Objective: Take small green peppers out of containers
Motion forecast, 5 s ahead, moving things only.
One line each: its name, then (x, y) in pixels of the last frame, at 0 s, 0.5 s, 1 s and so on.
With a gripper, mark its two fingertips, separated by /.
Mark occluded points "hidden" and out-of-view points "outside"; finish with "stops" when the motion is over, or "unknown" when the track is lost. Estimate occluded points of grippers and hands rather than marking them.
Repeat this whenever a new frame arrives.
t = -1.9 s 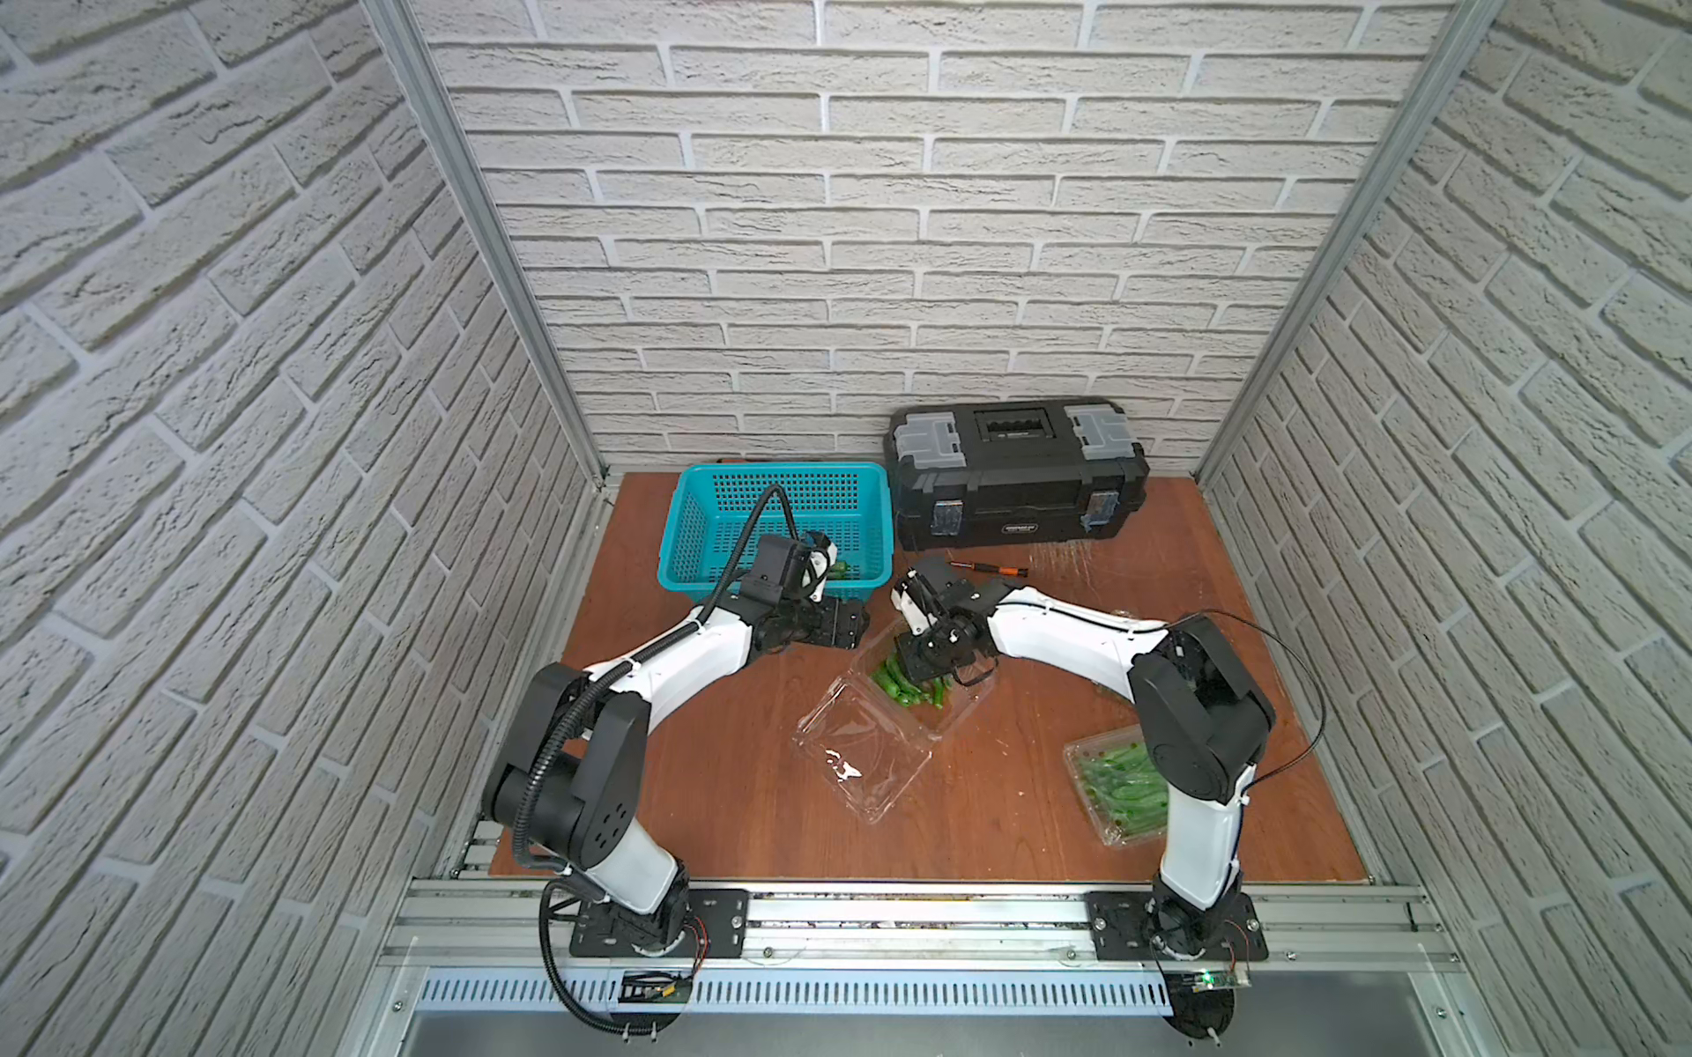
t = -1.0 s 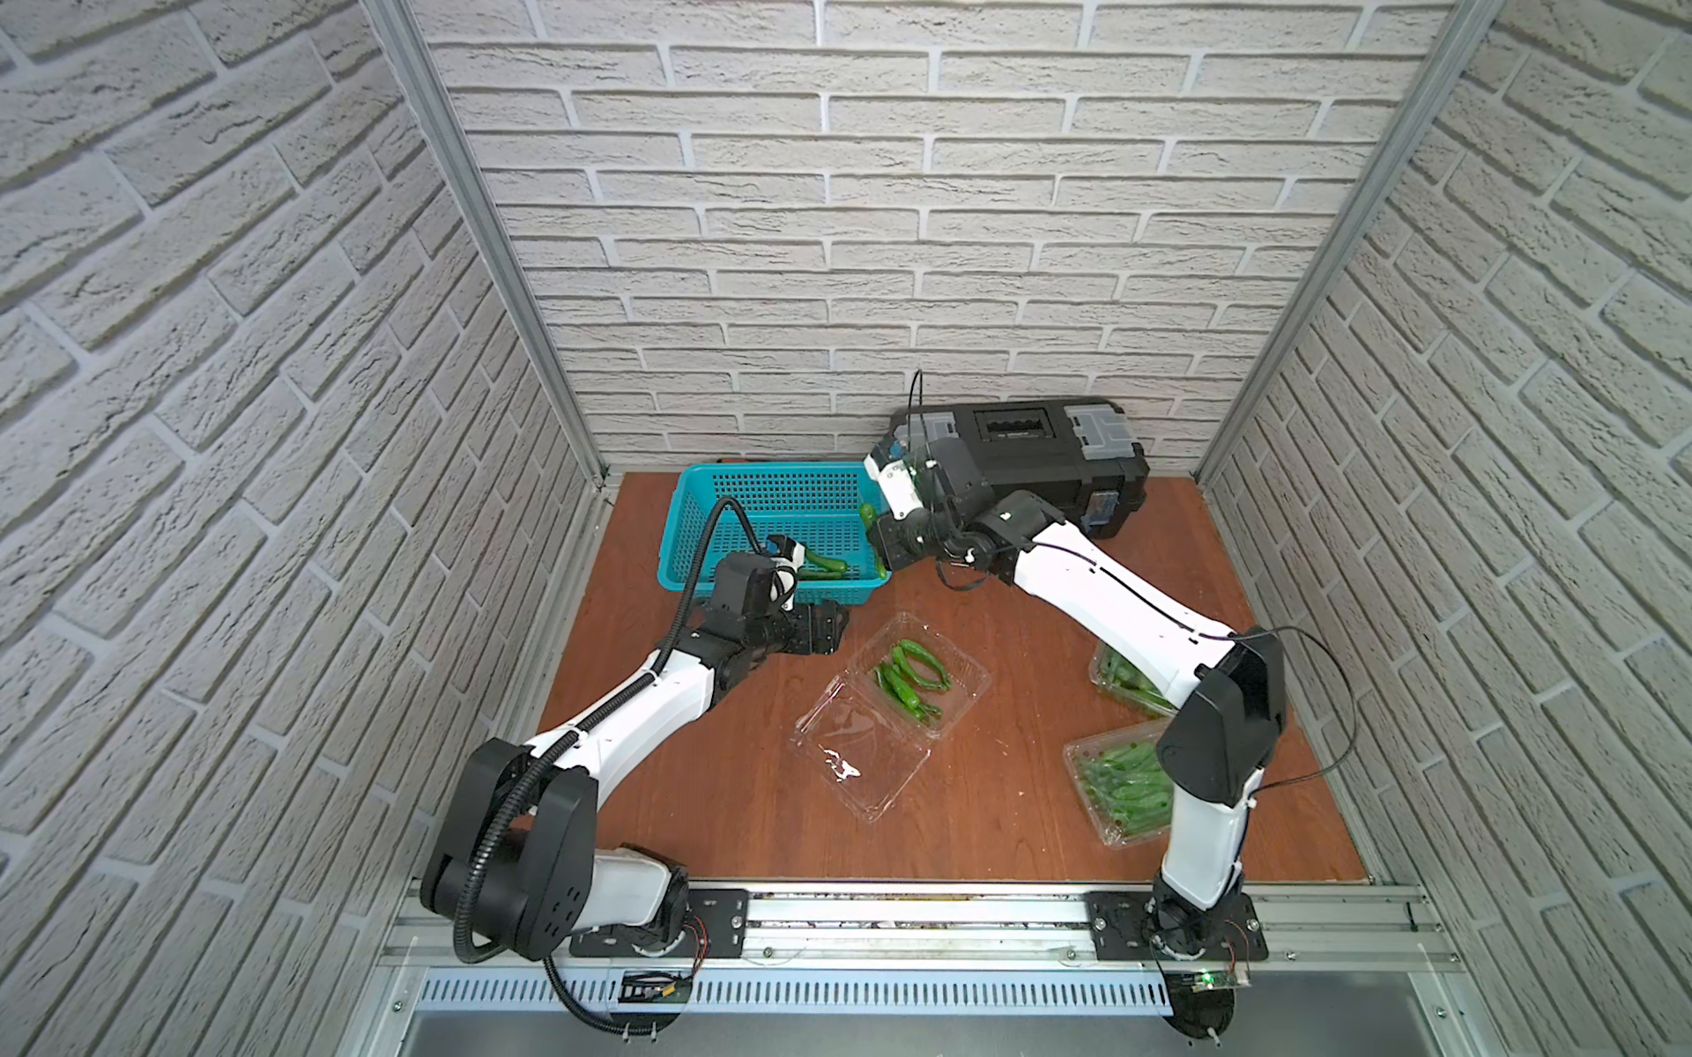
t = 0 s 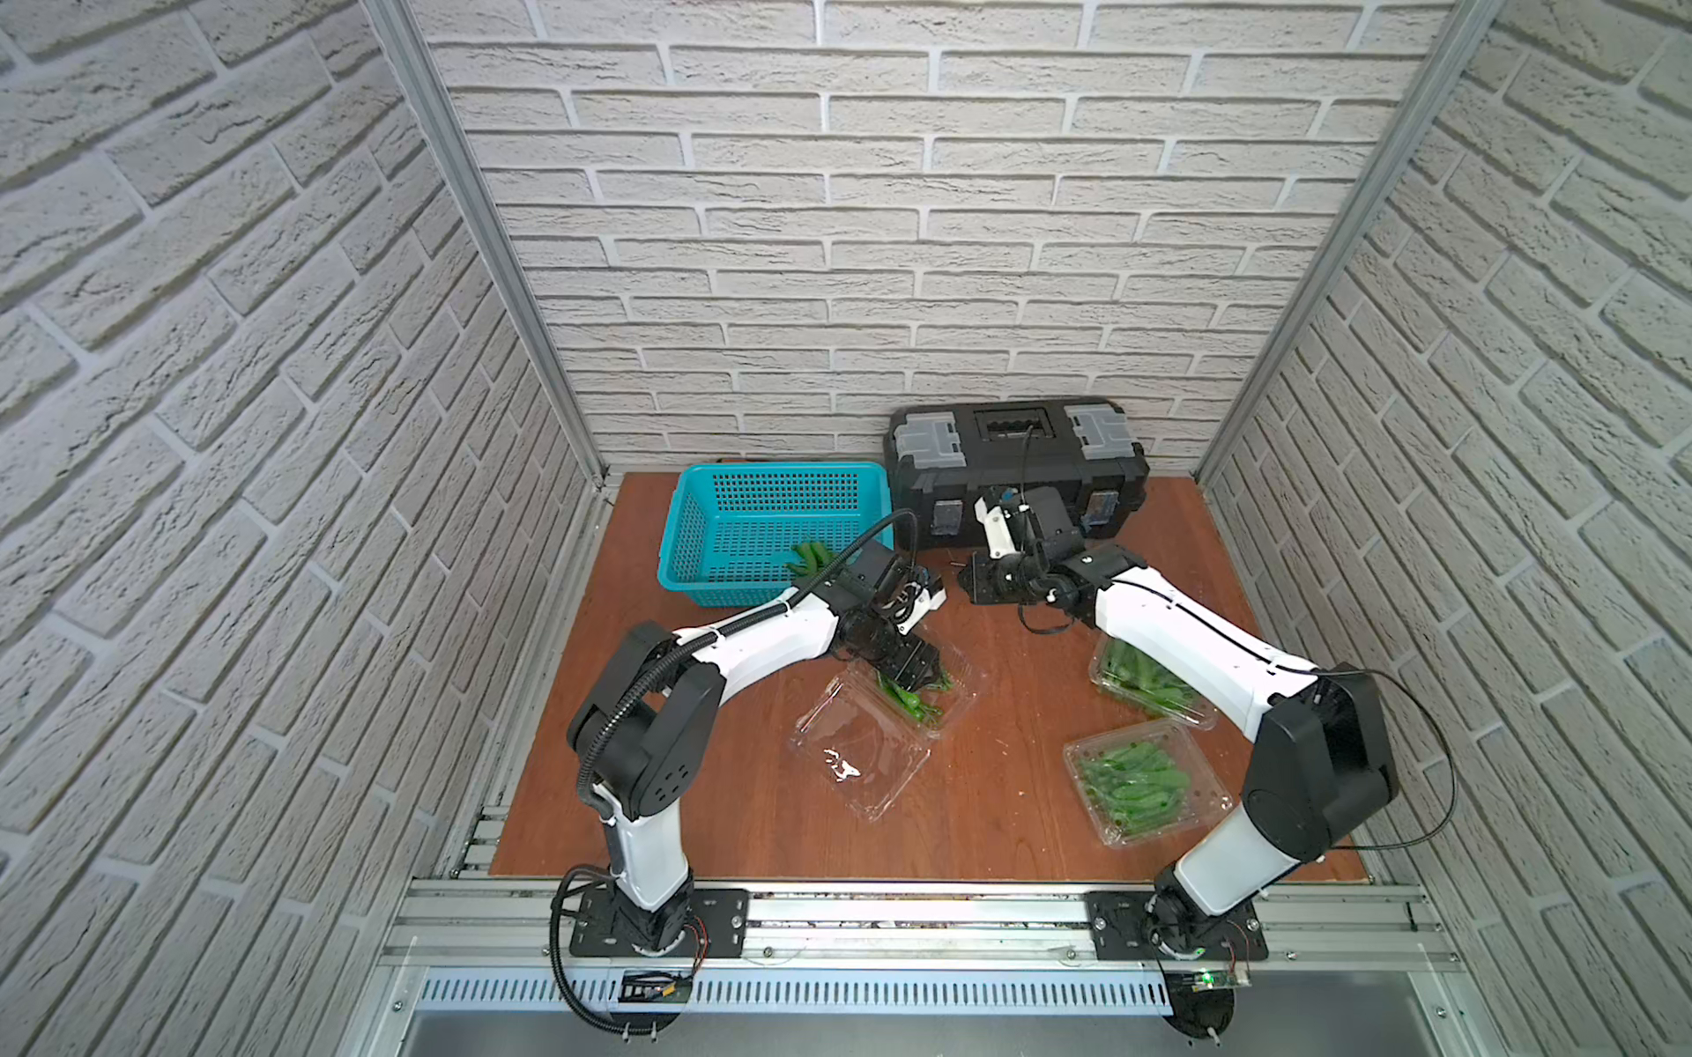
small green pepper: (899, 690) (899, 690) (899, 690) (901, 692) (897, 694) (888, 666) (800, 585) (764, 563) (764, 571) hidden hidden
small green pepper: (909, 700) (909, 700) (909, 700) (912, 704) (906, 709) (901, 711) (900, 713) (899, 715) (900, 716) (909, 681) (885, 581)
robot's left gripper: (900, 655)/(939, 676) (895, 666)/(932, 682) (886, 677)/(925, 689) (894, 685)/(913, 691) (905, 680)/(907, 681) (895, 634)/(898, 635) (763, 497)/(764, 496) (733, 545)/(767, 517) (749, 556)/(785, 530) (772, 556)/(814, 534) (816, 589)/(863, 576)
robot's right gripper: (961, 575)/(973, 574) (968, 583)/(979, 582) (976, 587)/(987, 587) (980, 586)/(991, 586) (982, 585)/(994, 585) (976, 584)/(987, 584) (928, 616)/(938, 613) (898, 688)/(910, 682) (911, 702)/(924, 695) (924, 693)/(928, 690) (902, 570)/(906, 568)

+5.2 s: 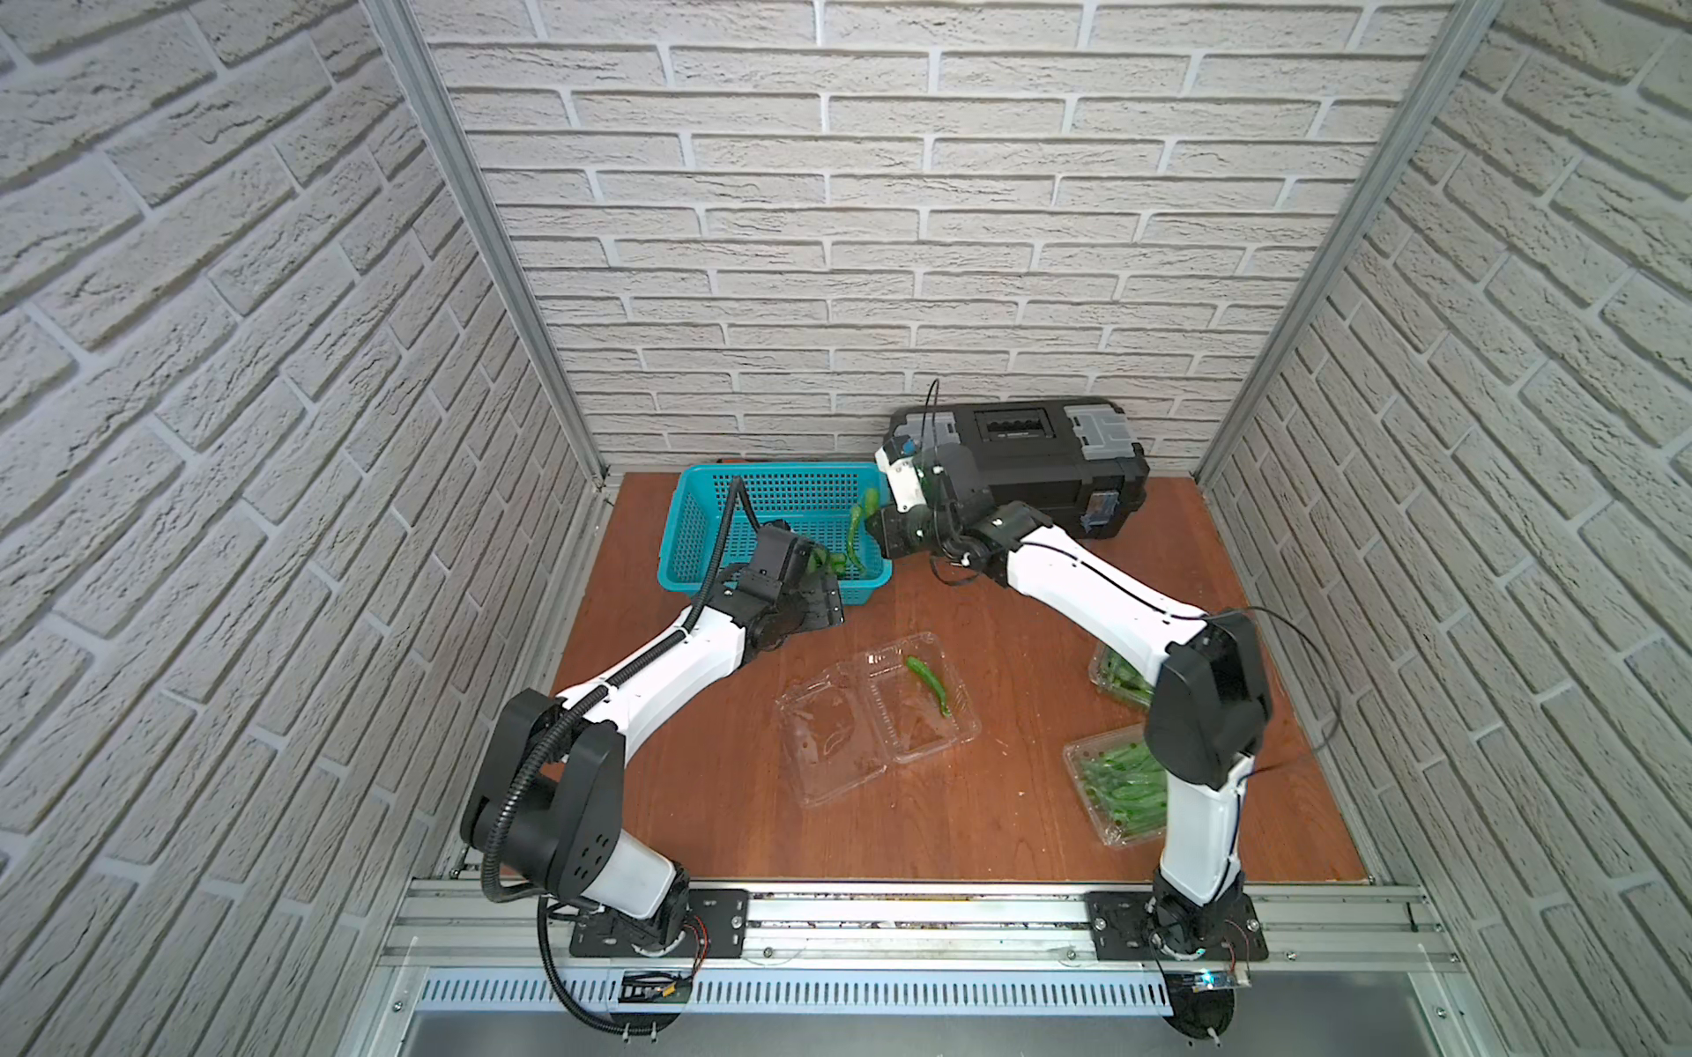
small green pepper: (931, 682) (931, 682) (933, 681) (939, 679) hidden hidden hidden (928, 679) (892, 643) (838, 589) (798, 550)
robot's left gripper: (786, 611)/(836, 596) (855, 614)/(904, 622) (908, 665)/(952, 676) (892, 676)/(941, 686) (892, 648)/(938, 681) (902, 633)/(942, 676) (912, 636)/(950, 678) (909, 656)/(944, 696) (913, 675)/(921, 684) (924, 585)/(925, 586) (793, 522)/(842, 508)
robot's right gripper: (868, 519)/(875, 517) (903, 563)/(916, 561) (972, 630)/(985, 630) (978, 638)/(991, 638) (971, 642)/(984, 642) (968, 645)/(981, 645) (968, 645)/(980, 645) (964, 646)/(975, 645) (964, 644)/(975, 644) (972, 623)/(983, 624) (1128, 612)/(1150, 623)

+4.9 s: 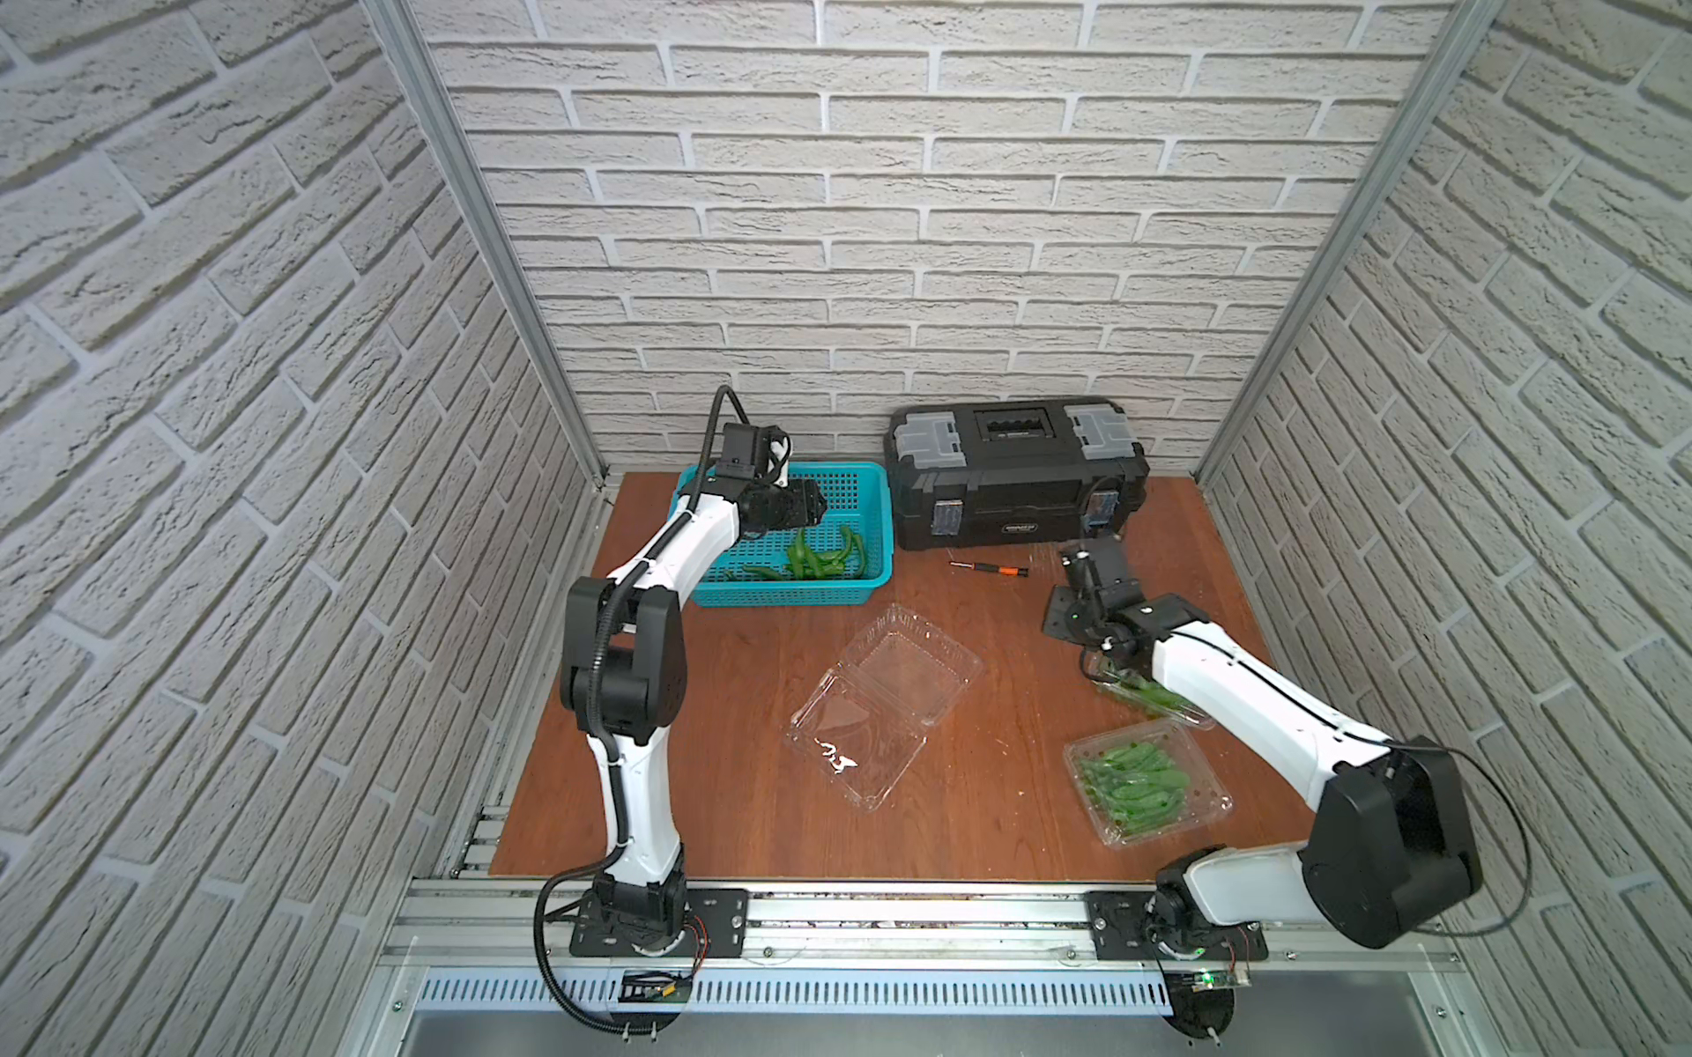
clear clamshell container: (883, 703) (883, 703) (883, 703) (861, 705) (825, 708) (796, 711) stops
clear clamshell container: (1158, 669) (1158, 669) (1095, 637) (1034, 625) (985, 632) (947, 637) (941, 639) (940, 641) (931, 646) (923, 652) (915, 648)
small green pepper: (1142, 676) (1142, 676) (1086, 639) (1030, 624) (985, 628) (949, 632) (941, 637) (939, 638) (930, 642) (921, 647) (915, 642)
small green pepper: (1155, 687) (1155, 687) (1094, 650) (1034, 634) (985, 639) (947, 642) (939, 647) (937, 648) (927, 653) (918, 658) (913, 656)
robot's left gripper: (795, 514)/(829, 505) (881, 525)/(933, 523) (931, 572)/(981, 574) (934, 579)/(984, 583) (946, 589)/(996, 598) (939, 595)/(990, 608) (926, 604)/(977, 621) (925, 605)/(976, 622) (927, 613)/(977, 639) (917, 622)/(964, 660) (911, 620)/(959, 653)
robot's right gripper: (1063, 607)/(1080, 612) (1233, 682)/(1255, 703) (1093, 689)/(1111, 700) (1130, 618)/(1150, 632) (1042, 628)/(1058, 634) (1004, 641)/(1019, 647) (983, 645)/(996, 651) (973, 646)/(986, 652) (961, 646)/(965, 648) stops

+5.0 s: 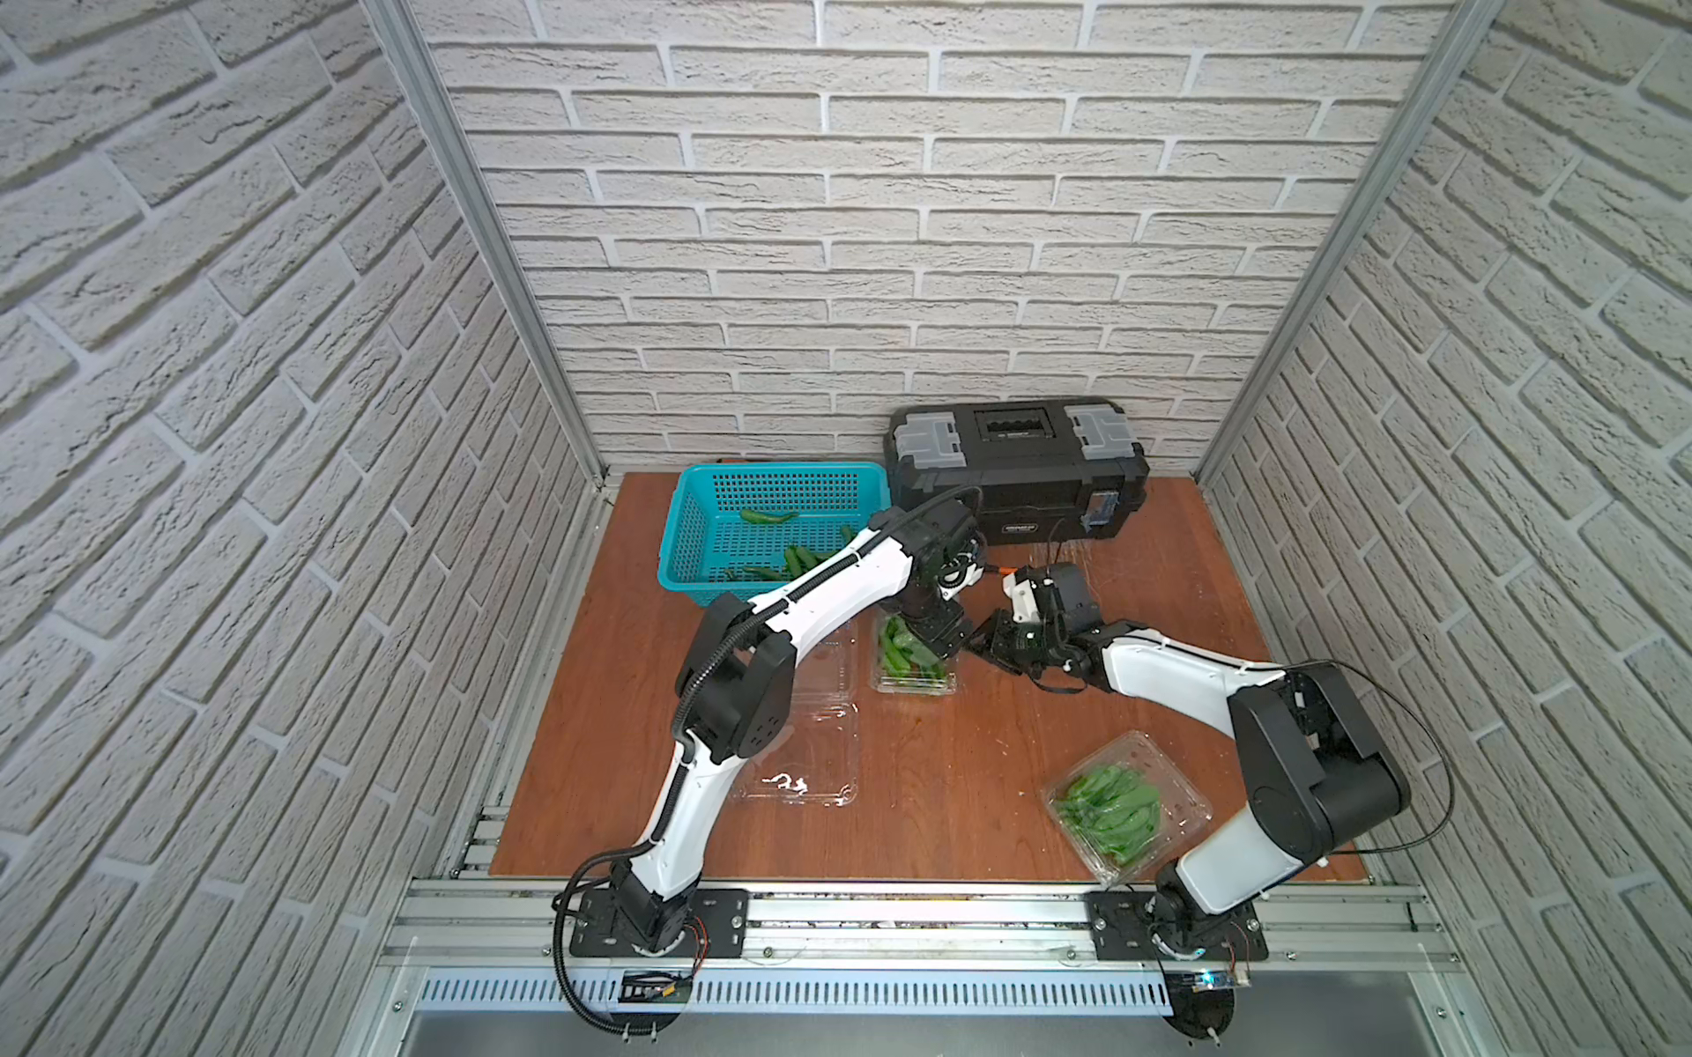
clear clamshell container: (915, 647) (915, 647) (908, 647) (903, 645) (900, 639) (897, 633) (897, 631) (899, 629) (913, 629) (954, 652) (955, 660)
small green pepper: (915, 642) (915, 642) (910, 642) (905, 640) (901, 637) (898, 633) (898, 631) (901, 629) (920, 624) (980, 637) (989, 639)
small green pepper: (912, 655) (912, 655) (907, 654) (903, 650) (900, 646) (897, 641) (897, 639) (899, 639) (915, 637) (984, 657) (994, 661)
robot's left gripper: (910, 618)/(959, 651) (920, 597)/(972, 626) (914, 610)/(962, 641) (911, 621)/(938, 642) (922, 634)/(922, 634) (926, 632)/(927, 632) (931, 629)/(931, 629) (931, 623)/(931, 623) (923, 596)/(923, 596) (888, 624)/(923, 623) (822, 603)/(880, 602)
robot's right gripper: (963, 640)/(972, 645) (972, 641)/(982, 646) (971, 637)/(981, 641) (964, 643)/(973, 647) (949, 644)/(958, 648) (935, 643)/(945, 648) (940, 629)/(950, 634) (935, 632)/(945, 636) (962, 633)/(974, 637) (1019, 627)/(1034, 629) (1000, 624)/(1015, 626)

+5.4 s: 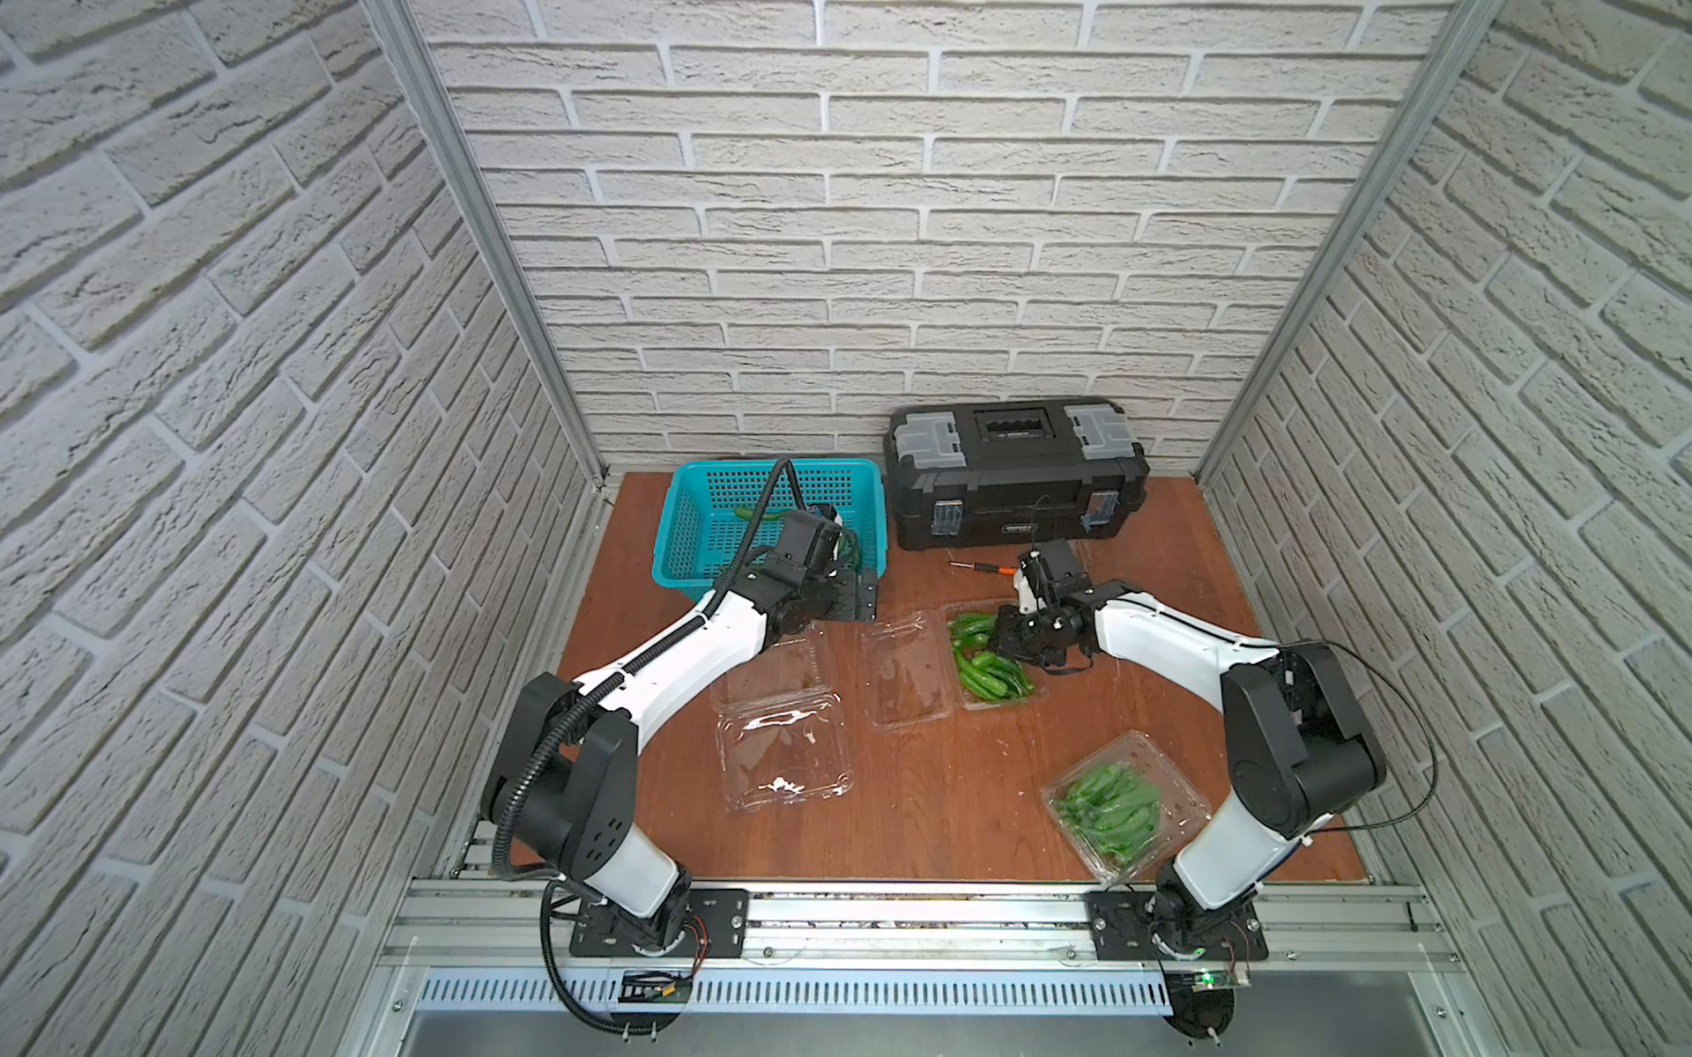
small green pepper: (989, 639) (949, 589) (909, 539) (849, 528) hidden hidden hidden hidden (822, 531) (822, 531) hidden
small green pepper: (994, 661) (992, 657) (989, 653) (989, 653) (989, 653) (989, 653) (991, 654) (993, 655) (994, 651) (994, 632) (915, 547)
robot's left gripper: (816, 593)/(875, 588) (814, 590)/(872, 584) (767, 591)/(825, 574) (735, 591)/(795, 569) (743, 595)/(802, 574) (870, 583)/(927, 593) (971, 638)/(1008, 668) (973, 657)/(1000, 677) (978, 672)/(983, 675) (981, 658)/(982, 658) (896, 558)/(897, 558)
robot's right gripper: (989, 642)/(1006, 647) (988, 638)/(994, 640) (924, 557)/(930, 558) (845, 494)/(850, 495) (850, 460)/(862, 463) (926, 521)/(941, 524) (1069, 624)/(1085, 631) (1069, 619)/(1085, 627) (1073, 619)/(1088, 627) (1073, 616)/(1089, 624) (1059, 613)/(1074, 620)

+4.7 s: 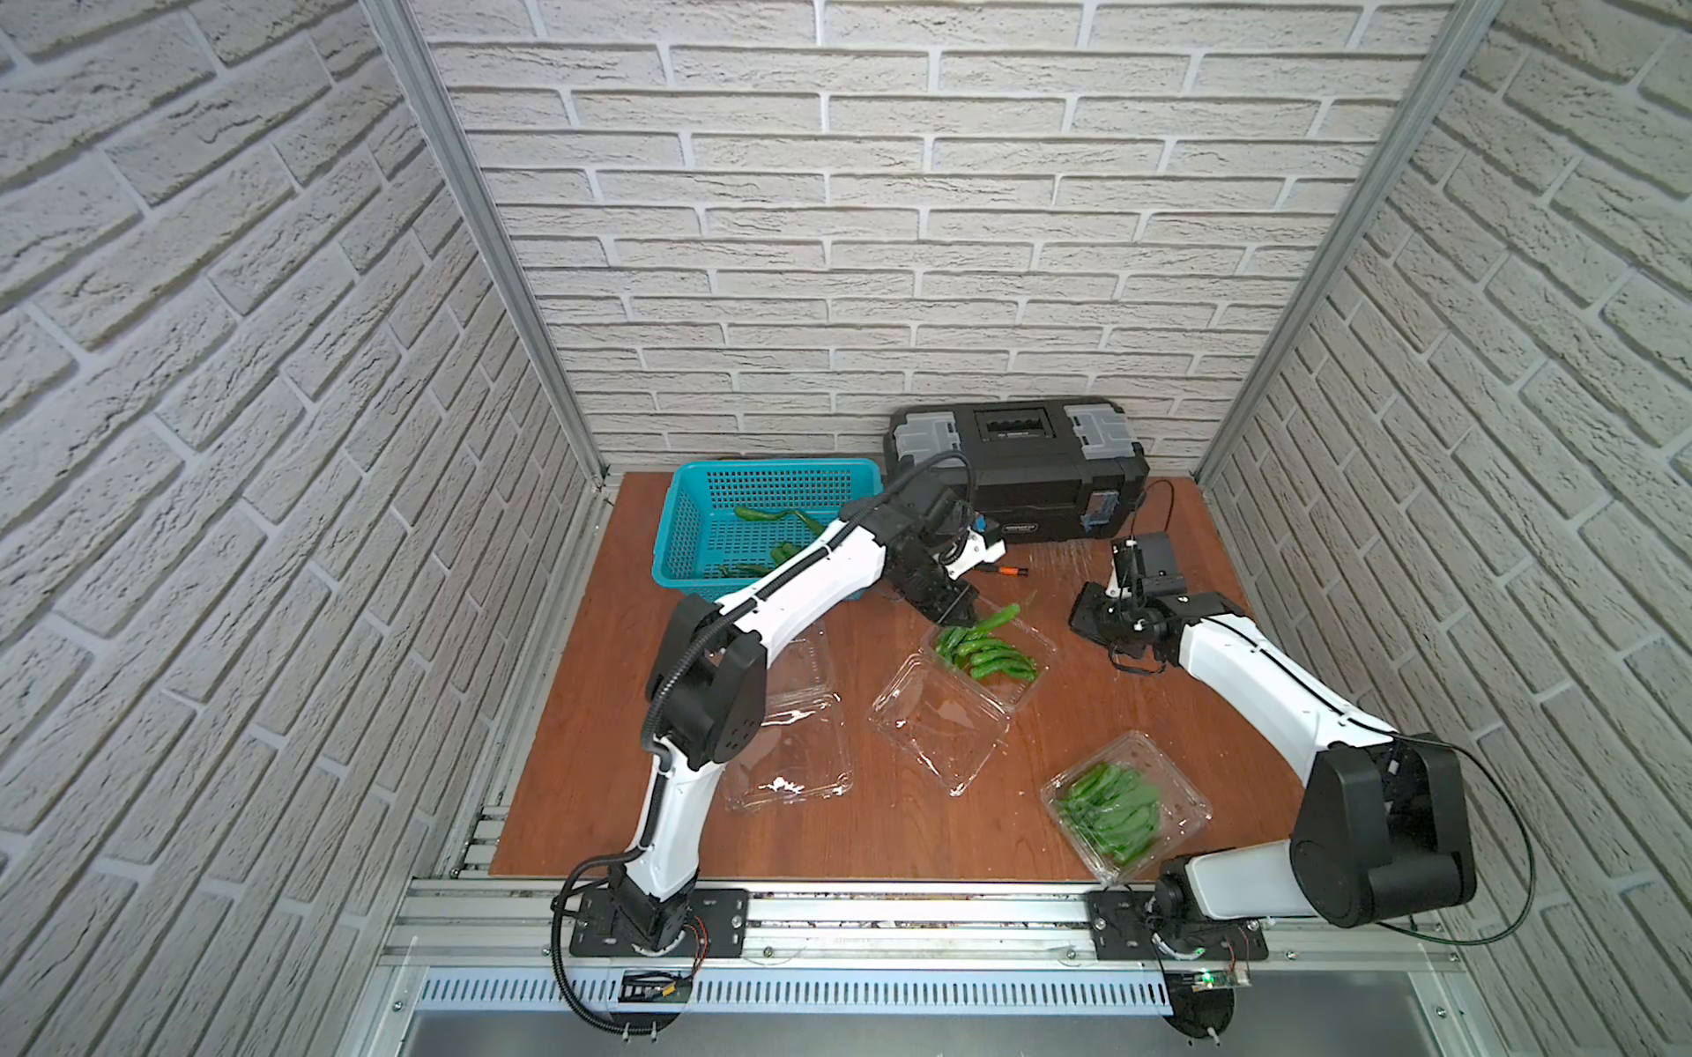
small green pepper: (994, 624) (883, 549) (836, 552) hidden hidden (841, 584) hidden hidden hidden hidden (843, 587)
robot's left gripper: (973, 621)/(973, 622) (828, 530)/(828, 530) (808, 549)/(841, 537) (852, 563)/(886, 554) (886, 568)/(919, 559) (905, 568)/(938, 557) (894, 585)/(938, 571) (898, 578)/(942, 565) stops
robot's right gripper: (1072, 612)/(1088, 620) (1021, 621)/(1036, 625) (991, 659)/(1008, 663) (984, 651)/(1002, 657) (988, 643)/(1006, 649) (987, 646)/(1005, 652) (973, 656)/(991, 663) (970, 639)/(988, 647) (972, 629)/(989, 638) (981, 635)/(989, 640) (994, 632)/(999, 634)

